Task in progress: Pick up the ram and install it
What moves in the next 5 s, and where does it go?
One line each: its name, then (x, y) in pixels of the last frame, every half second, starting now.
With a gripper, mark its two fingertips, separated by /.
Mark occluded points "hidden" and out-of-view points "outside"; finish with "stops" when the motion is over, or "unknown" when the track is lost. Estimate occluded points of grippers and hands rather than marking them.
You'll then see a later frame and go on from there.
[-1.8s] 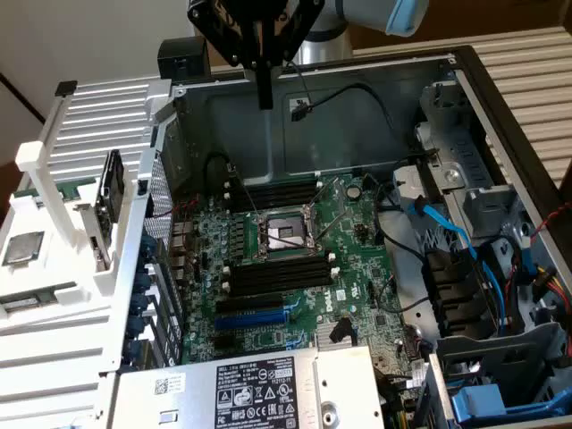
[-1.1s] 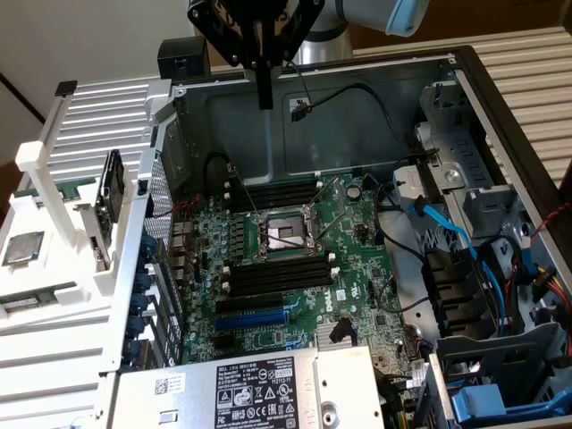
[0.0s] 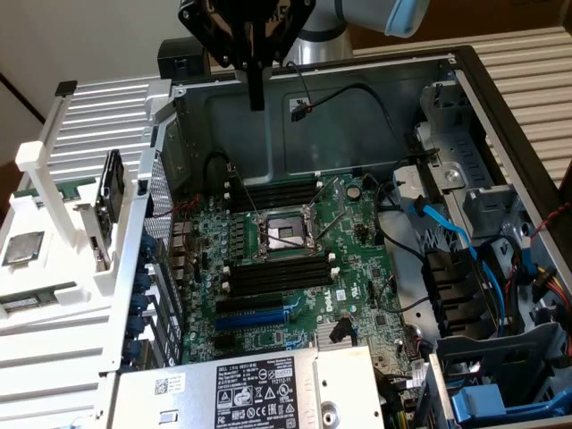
black robot gripper: (257, 110)/(257, 107) (229, 113)/(229, 110) (205, 115)/(206, 112) (180, 114)/(181, 112) (160, 114)/(161, 112) (140, 116)/(142, 113) (121, 118)/(124, 115) (105, 119)/(108, 115) (84, 122)/(87, 118) (63, 126)/(66, 121) (43, 130)/(47, 125)

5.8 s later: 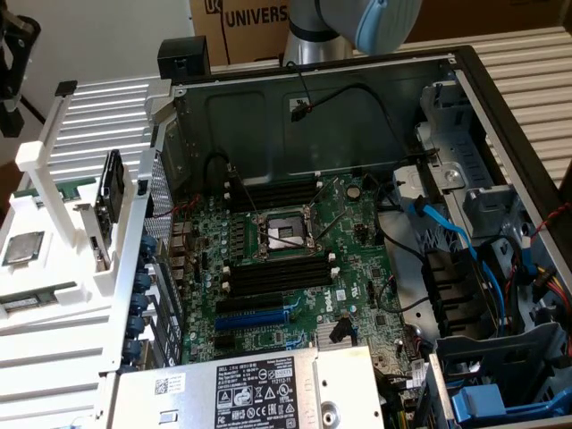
black robot gripper: (11, 136)/(15, 131) (0, 139)/(3, 133) outside outside outside outside outside outside outside outside outside

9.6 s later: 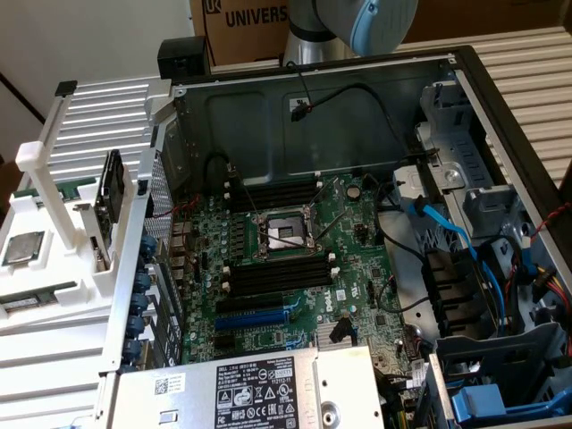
black robot gripper: outside outside outside outside outside outside outside outside (1, 221)/(4, 215) (3, 229)/(7, 223) (5, 237)/(9, 231)

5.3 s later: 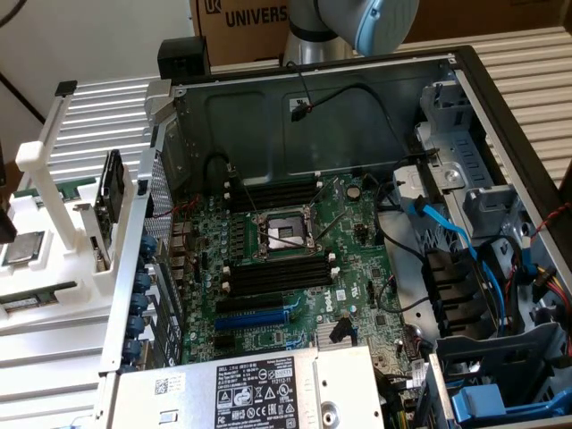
black robot gripper: (6, 241)/(10, 236) (8, 247)/(12, 241) (10, 253)/(13, 247) (11, 258)/(15, 252) (12, 262)/(16, 255) (12, 264)/(17, 254) (12, 265)/(17, 252) (12, 266)/(18, 252) (13, 267)/(19, 253) (14, 270)/(20, 256) (15, 274)/(22, 259)

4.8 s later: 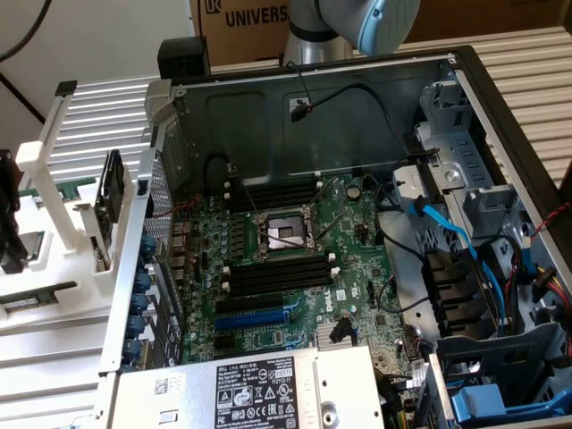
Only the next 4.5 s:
black robot gripper: (14, 272)/(21, 257) (17, 277)/(24, 263) (20, 283)/(26, 268) (24, 286)/(30, 271) (27, 288)/(33, 274) (29, 290)/(34, 277) (30, 292)/(36, 279) (33, 295)/(38, 281) (35, 296)/(39, 283) (37, 298)/(41, 284)

